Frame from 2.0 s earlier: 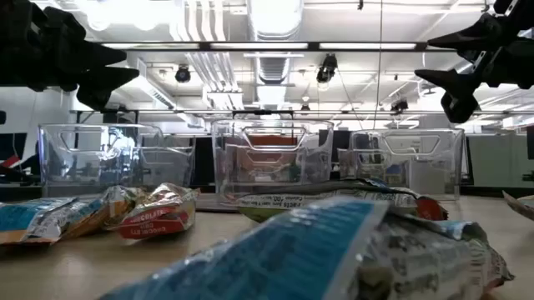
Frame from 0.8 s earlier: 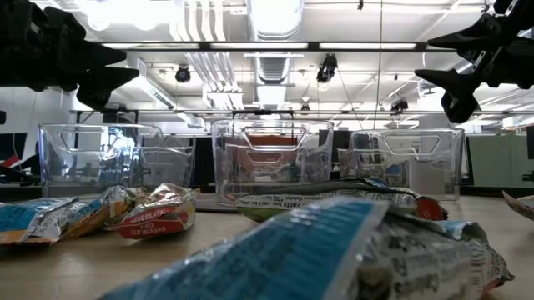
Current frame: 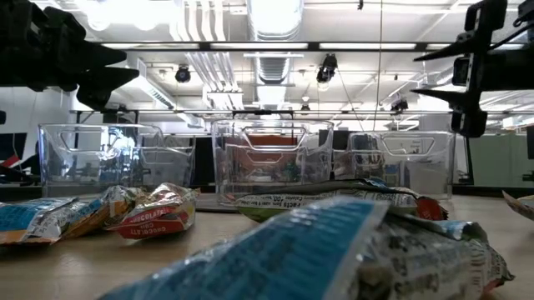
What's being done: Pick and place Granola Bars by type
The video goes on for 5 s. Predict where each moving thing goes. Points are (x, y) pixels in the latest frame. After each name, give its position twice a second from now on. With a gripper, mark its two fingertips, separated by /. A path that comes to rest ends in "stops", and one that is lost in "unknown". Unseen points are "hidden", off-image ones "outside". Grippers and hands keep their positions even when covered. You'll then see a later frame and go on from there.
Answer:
tan granola bar: hidden hidden hidden hidden hidden hidden hidden (397, 136) (394, 187) stops
robot's right gripper: (412, 64)/(411, 89) outside/(419, 20) outside outside outside outside (409, 57)/(412, 62) (386, 112)/(398, 116) (430, 81)/(427, 98) outside outside

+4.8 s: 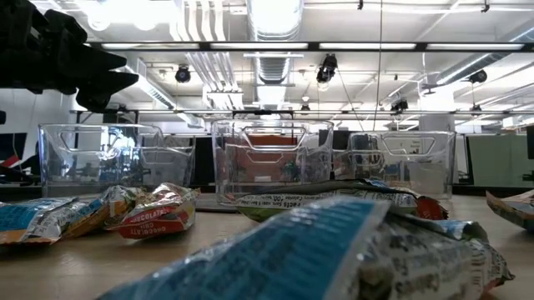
blue granola bar: hidden hidden hidden (439, 76) (301, 170) (274, 188) stops
robot's left gripper: (137, 88)/(126, 76) (137, 88)/(126, 76) (137, 88)/(126, 76) (137, 88)/(126, 76) (137, 88)/(126, 76) (137, 88)/(126, 76) (141, 88)/(135, 82) (141, 58)/(134, 34) (128, 47)/(124, 25) (141, 16)/outside (86, 78)/(84, 54)
robot's right gripper: outside outside outside (311, 35)/(313, 40) (275, 90)/(285, 103) (335, 59)/(338, 69) (364, 46)/(367, 55) (353, 58)/(358, 66) (311, 60)/(319, 70) (315, 78)/(321, 86) (328, 82)/(333, 89)

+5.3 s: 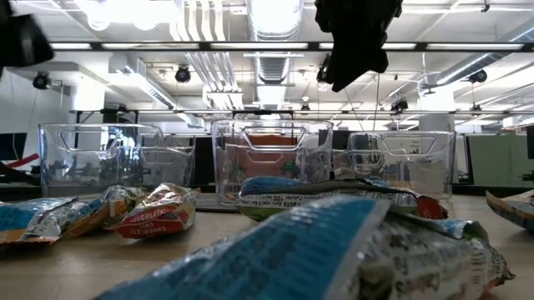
reddish granola bar: hidden hidden hidden hidden (114, 84) (113, 146) (113, 187) stops
robot's left gripper: (13, 67)/outside outside outside outside (129, 44)/(131, 41) (120, 114)/(129, 109) (154, 50)/(158, 37) (48, 73)/(46, 63) outside outside outside
robot's right gripper: (328, 84)/(333, 90) (328, 90)/(332, 94) (330, 92)/(334, 96) (327, 90)/(330, 95) (321, 89)/(325, 93) stops

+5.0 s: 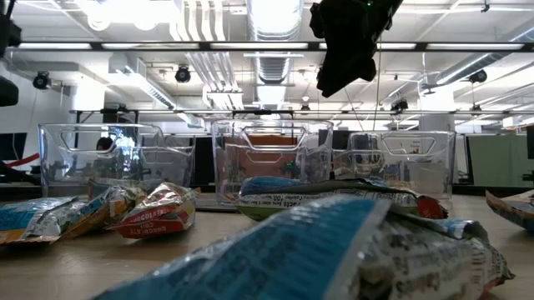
green and white granola bar: hidden hidden hidden hidden hidden hidden hidden hidden hidden (256, 123) (259, 179)
robot's left gripper: outside outside outside outside outside outside outside (107, 56)/(108, 45) (239, 49)/(241, 42) (263, 103)/(271, 92) (251, 51)/(256, 24)
robot's right gripper: (319, 90)/(323, 95) (319, 92)/(323, 97) (321, 96)/(325, 100) (328, 107)/(333, 111) (332, 112)/(336, 116) (330, 112)/(335, 116) (297, 78)/(302, 84) (308, 25)/(312, 34) (320, 17)/(324, 26) (328, 26)/(332, 34) (330, 38)/(335, 46)

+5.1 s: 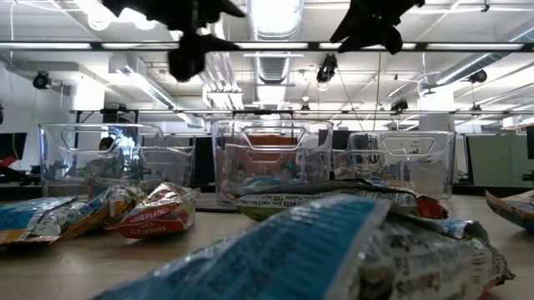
silver and orange granola bar: hidden hidden hidden hidden hidden hidden hidden hidden (143, 48) (214, 47) (268, 31)
robot's left gripper: (236, 50)/(241, 23) (43, 71)/(42, 47) outside outside outside outside outside (115, 15)/(116, 4) (143, 42)/(146, 37) (226, 50)/(229, 45) (269, 17)/(270, 10)
robot's right gripper: (331, 44)/(336, 51) (334, 54)/(339, 61) (334, 54)/(339, 61) (334, 56)/(339, 62) (336, 61)/(341, 67) (336, 61)/(341, 67) (336, 63)/(342, 69) (337, 64)/(342, 70) (337, 64)/(342, 70) (334, 53)/(340, 60) (306, 7)/(312, 30)

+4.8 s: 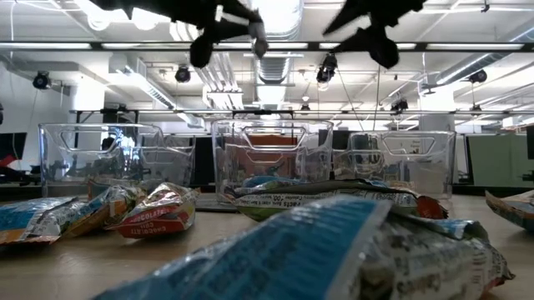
silver and orange granola bar: (258, 36) (284, 23) (291, 29) (297, 35) (303, 41) (306, 45) (340, 69) (389, 119) (390, 167) (390, 187) (390, 187)
robot's left gripper: (259, 32)/(261, 25) (282, 21)/(283, 14) (303, 21)/(304, 14) (290, 35)/(292, 28) (286, 37)/(288, 31) (284, 25)/(288, 19) (273, 41)/(284, 24) (219, 79)/(231, 69) (158, 99)/(155, 95) (107, 127)/(90, 126) (99, 137)/(85, 136)
robot's right gripper: (322, 36)/(328, 50) (291, 12)/(299, 43) (286, 19)/(294, 46) (292, 34)/(295, 40) (296, 39)/(298, 43) (297, 44)/(299, 47) (334, 74)/(337, 77) (383, 115)/(391, 117) (373, 101)/(380, 105) (459, 91)/(439, 99) outside/(515, 166)

